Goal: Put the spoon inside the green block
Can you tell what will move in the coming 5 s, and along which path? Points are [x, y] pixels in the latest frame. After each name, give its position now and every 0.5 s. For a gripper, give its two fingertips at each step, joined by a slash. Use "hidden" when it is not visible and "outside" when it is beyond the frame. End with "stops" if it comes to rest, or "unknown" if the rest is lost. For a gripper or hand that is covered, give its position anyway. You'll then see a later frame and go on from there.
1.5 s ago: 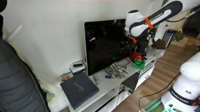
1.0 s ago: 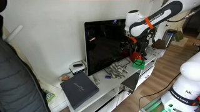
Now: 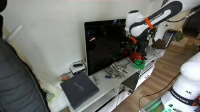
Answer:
gripper: [130, 48]/[123, 51] [134, 54]/[127, 56] [135, 59]/[128, 60] [134, 62]/[127, 62] [134, 62]/[127, 62] [134, 64]/[127, 64] [133, 67]/[126, 66] [132, 68]/[125, 68] [129, 69]/[126, 69] [128, 69]/[126, 69] [127, 68]/[126, 68]

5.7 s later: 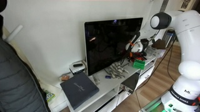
gripper: [129, 61]/[129, 61] [134, 60]/[133, 60] [138, 59]/[138, 59] [139, 59]/[139, 59] [139, 60]/[139, 60] [140, 60]/[139, 60] [139, 61]/[139, 61] [139, 62]/[138, 62] [139, 62]/[138, 62] [139, 63]/[139, 63] [139, 63]/[137, 62]

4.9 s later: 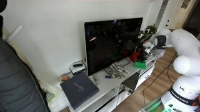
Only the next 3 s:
gripper: [139, 63]/[137, 62] [138, 62]/[135, 60] [136, 61]/[134, 60] [136, 59]/[136, 59] [141, 58]/[139, 57] [144, 57]/[138, 56] [148, 58]/[141, 57]

